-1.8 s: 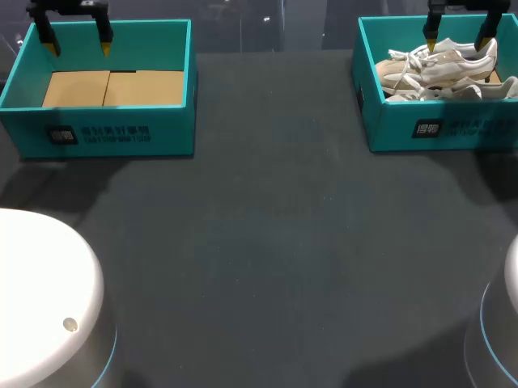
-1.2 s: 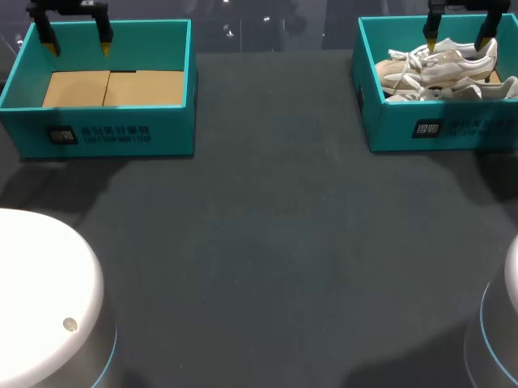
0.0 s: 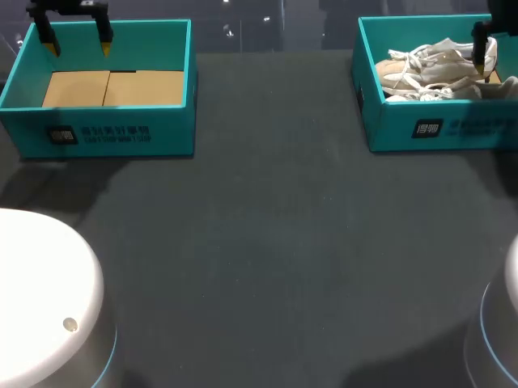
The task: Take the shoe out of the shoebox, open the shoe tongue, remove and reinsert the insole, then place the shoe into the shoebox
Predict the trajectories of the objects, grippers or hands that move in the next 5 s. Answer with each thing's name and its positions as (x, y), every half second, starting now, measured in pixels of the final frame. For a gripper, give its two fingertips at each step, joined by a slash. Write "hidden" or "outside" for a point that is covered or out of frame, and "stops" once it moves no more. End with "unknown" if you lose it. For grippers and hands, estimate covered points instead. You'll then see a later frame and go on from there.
white sneaker: (452, 104) (452, 104) (452, 104) (452, 104) (452, 104) (453, 101) (454, 91) (455, 77) (457, 69) (465, 50) (452, 39)
robot's right gripper: (482, 76)/outside (491, 87)/outside (499, 95)/outside (501, 103)/outside (504, 107)/outside (510, 108)/(515, 107) (513, 100)/outside outside outside outside outside

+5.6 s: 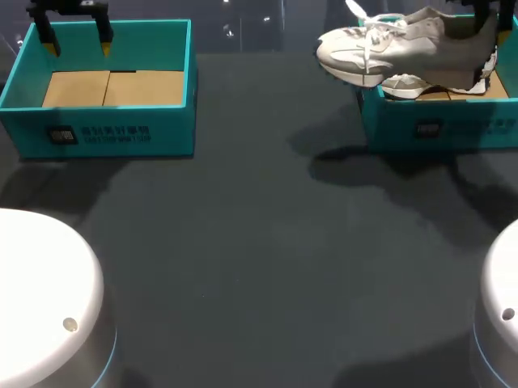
white sneaker: (409, 49) (394, 60) (364, 93) (333, 133) (308, 170) (288, 203) (286, 224) (283, 245) (282, 253) stops
robot's right gripper: (486, 48)/(493, 47) (472, 58)/(479, 57) (447, 87)/(454, 86) (407, 145)/(413, 144) (399, 149)/(406, 149) (368, 195)/(374, 194) (361, 227)/(367, 226) (361, 242)/(367, 242) (358, 243)/(363, 243) (336, 235)/(371, 231) (335, 209)/(382, 196)

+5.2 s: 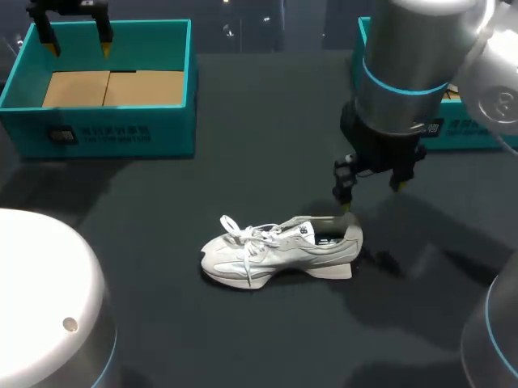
robot's right gripper: (344, 208)/(388, 192) (380, 217)/(413, 193) (407, 232)/(419, 202) (437, 250)/(443, 214) (444, 257)/(449, 220) (442, 260)/(446, 222) (425, 259)/(426, 221) (412, 261)/(412, 223) (380, 263)/(381, 225) (358, 265)/(359, 228) (344, 266)/(343, 229)

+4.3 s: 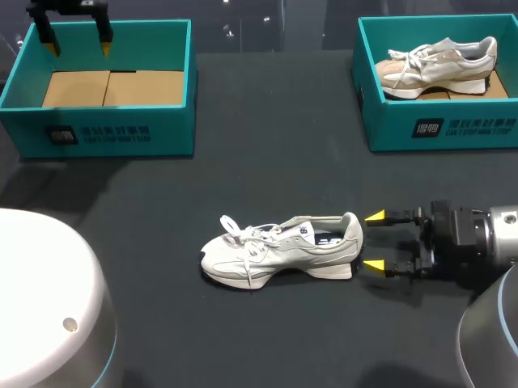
robot's left gripper: (62, 55)/(105, 54) (62, 55)/(105, 54) (62, 55)/(105, 54) (62, 55)/(105, 54) (62, 55)/(105, 54) (62, 55)/(105, 54) (63, 55)/(106, 53) (103, 65)/(150, 64) (145, 105)/(195, 108) (172, 130)/(223, 128) (178, 139)/(229, 137)
robot's right gripper: (365, 266)/(367, 228) (349, 265)/(350, 228) (337, 267)/(336, 230) (328, 270)/(327, 233) (325, 268)/(324, 236) stops

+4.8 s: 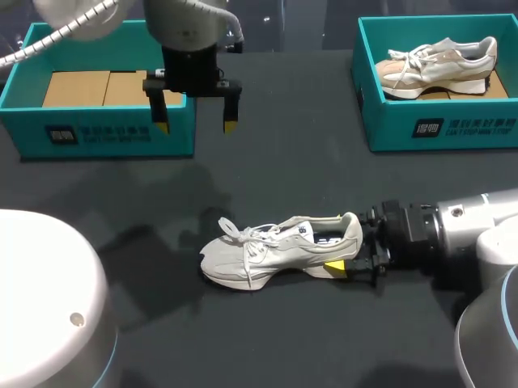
robot's left gripper: (171, 130)/(222, 129) (204, 167)/(255, 169) (227, 176)/(278, 177) (238, 197)/(289, 197) (263, 211)/(311, 211) (282, 222)/(326, 225) (284, 229)/(322, 237) (279, 232)/(304, 240) (282, 226)/(294, 229) (271, 222)/(272, 222) (236, 226)/(238, 226)

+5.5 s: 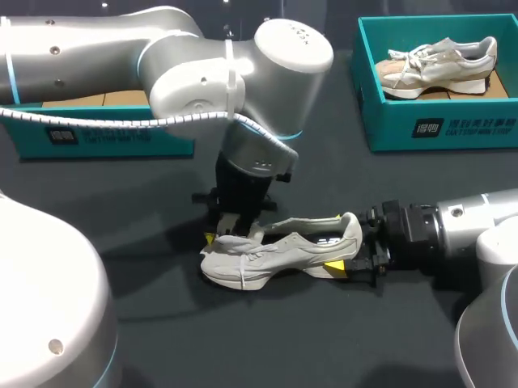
robot's left gripper: (212, 241)/(229, 242) (190, 239)/(212, 242) (216, 213)/(242, 215) (250, 210)/(251, 211) (264, 201)/(264, 201) (287, 205)/(287, 205) (305, 221)/(305, 221) (313, 229)/(313, 229) (317, 239)/(317, 239) (304, 253)/(304, 253) (296, 254)/(298, 265)

